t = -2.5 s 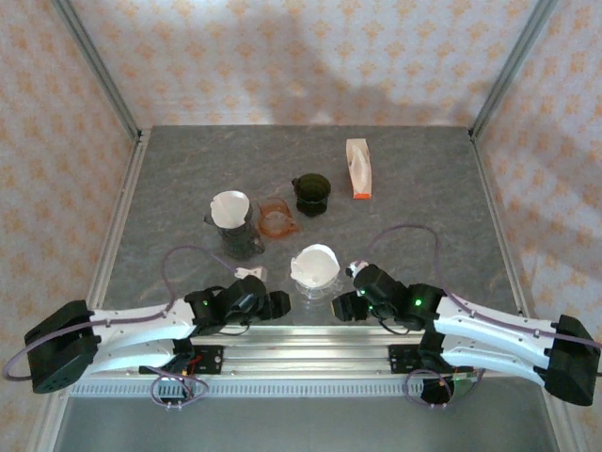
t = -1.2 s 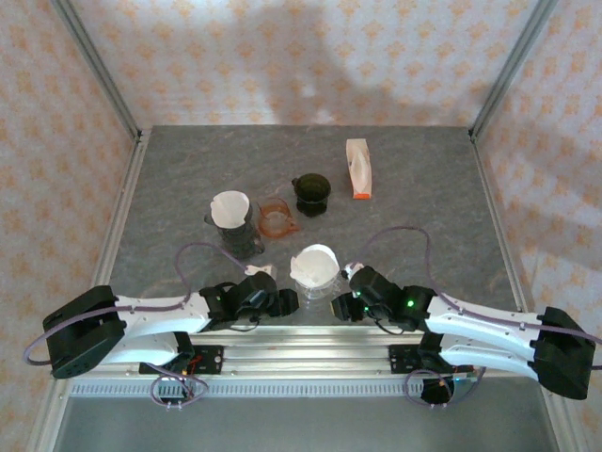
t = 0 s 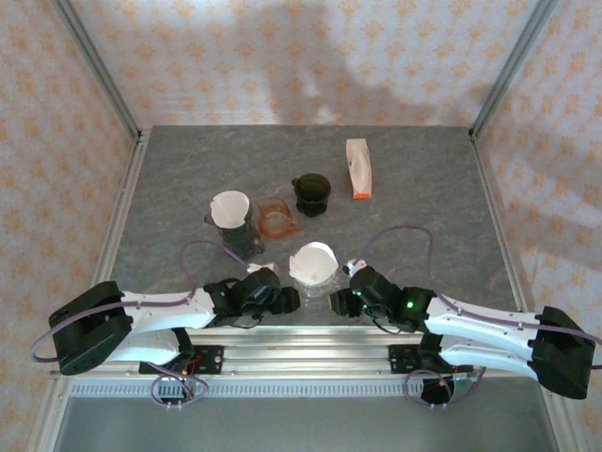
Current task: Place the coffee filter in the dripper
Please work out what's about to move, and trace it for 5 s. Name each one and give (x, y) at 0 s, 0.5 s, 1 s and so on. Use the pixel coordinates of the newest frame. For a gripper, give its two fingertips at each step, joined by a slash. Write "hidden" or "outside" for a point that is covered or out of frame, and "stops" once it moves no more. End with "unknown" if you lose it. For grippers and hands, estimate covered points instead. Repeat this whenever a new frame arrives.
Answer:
clear glass server with dripper and white filter: (314, 272) (317, 266) (314, 267) (313, 268) (313, 268) (315, 266) (317, 263) (319, 260) (333, 247) (346, 237) (350, 234)
robot's left gripper: (281, 303)/(298, 299) (280, 302)/(298, 298) (280, 302)/(297, 298) (281, 303)/(295, 299) (280, 302)/(293, 299) (277, 294)/(283, 293) (295, 289)/(295, 289) (299, 283)/(299, 282) (310, 270)/(310, 270) (324, 256)/(325, 256) (326, 254)/(326, 254)
robot's right gripper: (333, 298)/(345, 294) (334, 295)/(342, 292) (334, 293)/(343, 290) (332, 294)/(343, 291) (333, 292)/(344, 289) (335, 289)/(346, 287) (336, 290)/(347, 287) (340, 283)/(350, 281) (351, 270)/(360, 270) (363, 263)/(372, 264) (362, 262)/(371, 264)

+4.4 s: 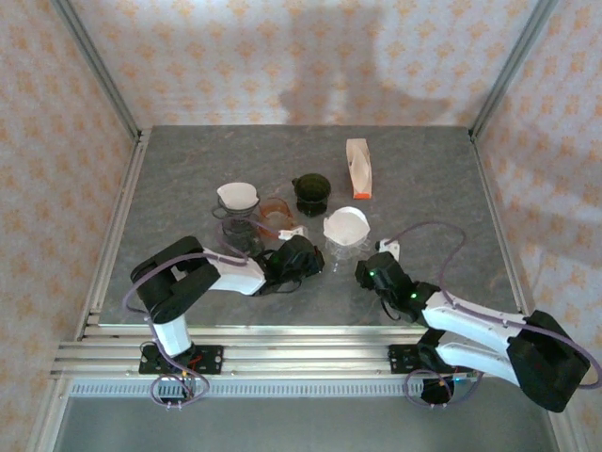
robot's left gripper: (322, 258)/(322, 258) (326, 254)/(326, 254) (326, 255)/(326, 255) (328, 261)/(328, 261) (329, 267)/(330, 267) (330, 270)/(334, 269) (329, 275)/(341, 272) (327, 275)/(343, 275) (299, 257)/(321, 261) (259, 251)/(281, 254) (247, 252)/(269, 254)
robot's right gripper: (361, 264)/(370, 265) (362, 262)/(371, 264) (362, 262)/(371, 264) (362, 262)/(371, 264) (361, 262)/(371, 264) (357, 261)/(373, 263) (356, 257)/(375, 260) (367, 254)/(386, 260) (361, 268)/(372, 272) (348, 277)/(351, 278) (345, 266)/(346, 266)

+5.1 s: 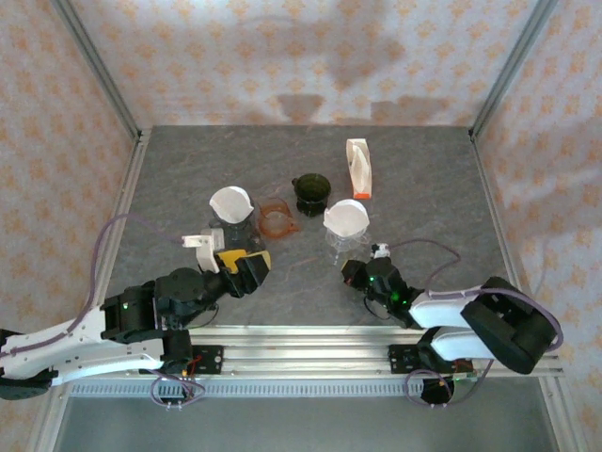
amber glass server: (276, 218) (276, 218) (276, 218) (276, 218) (276, 218) (276, 218) (275, 218) (275, 218) (274, 219) (280, 230) (287, 243)
robot's left gripper: (246, 252)/(268, 254) (240, 253)/(262, 255) (216, 252)/(238, 252) (210, 253)/(233, 253) (199, 256)/(221, 256) (197, 256)/(219, 256) (196, 256)/(218, 255) (196, 256)/(218, 256) (197, 257)/(220, 256) (199, 258)/(222, 258) (201, 260)/(224, 260)
robot's right gripper: (345, 264)/(346, 264) (342, 253)/(343, 254) (343, 251)/(351, 255) (305, 260)/(322, 258) (277, 245)/(294, 239) (284, 238)/(300, 230) (287, 236)/(302, 226) (287, 229)/(301, 219) (286, 228)/(297, 220) (289, 226)/(293, 224) (302, 247)/(305, 245)

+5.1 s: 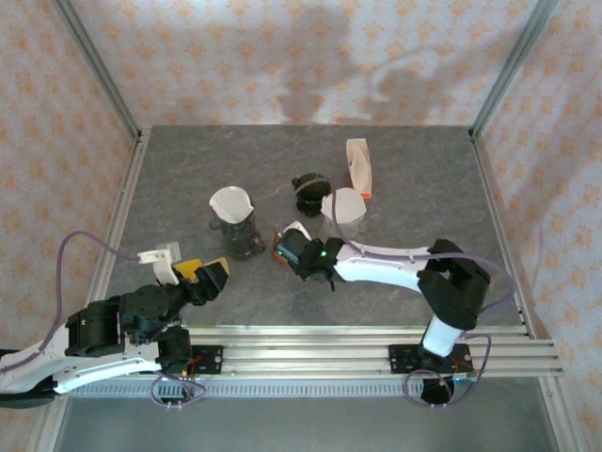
amber glass server: (289, 247) (297, 266) (302, 275) (305, 278) stops
robot's left gripper: (201, 261)/(225, 260) (202, 262)/(227, 261) (203, 262)/(228, 262) (203, 262)/(228, 262) (205, 262)/(231, 261) (208, 262)/(235, 263) (210, 260)/(239, 262) (214, 260)/(246, 262) (214, 259)/(247, 261) (213, 256)/(245, 256) (214, 257)/(245, 256)
robot's right gripper: (306, 255)/(308, 253) (311, 278)/(314, 276) (320, 289)/(326, 285) (314, 285)/(331, 275) (317, 204)/(339, 201) (336, 158)/(353, 160) (321, 156)/(333, 156) (317, 169)/(327, 169) (316, 177)/(324, 177) stops

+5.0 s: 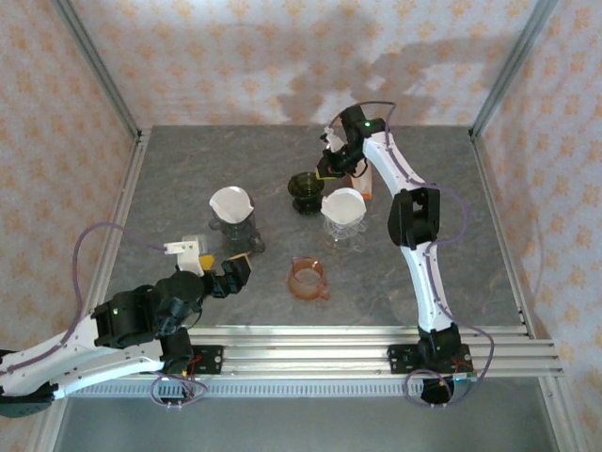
dark green dripper: (307, 192) (305, 183) (306, 164) (308, 152) (312, 182) (310, 239) (305, 257) (306, 258) stops
robot's right gripper: (318, 178)/(319, 178) (317, 173)/(317, 173) (321, 152)/(321, 152) (328, 127)/(328, 127) (331, 173)/(331, 173) (330, 239)/(330, 239) (325, 244)/(325, 244) (327, 249)/(327, 249) (327, 252)/(332, 253) (334, 246)/(350, 250) (385, 239)/(389, 241)

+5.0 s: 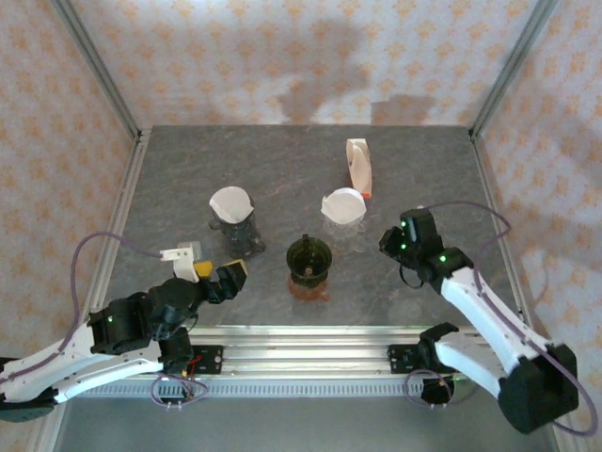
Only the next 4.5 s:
beige and orange coffee filter pack: (359, 169) (359, 169) (359, 169) (361, 169) (365, 169) (376, 171) (378, 178) stops
robot's left gripper: (212, 263)/(242, 262) (214, 263)/(245, 262) (221, 262)/(254, 261) stops
robot's right gripper: (385, 239)/(389, 241) (379, 195)/(385, 199) (369, 162)/(380, 166) (363, 167)/(370, 169) (375, 172)/(376, 172) (387, 173)/(387, 173) (383, 178)/(394, 179) (386, 164)/(396, 166) (377, 165)/(384, 166) (372, 161)/(380, 161)

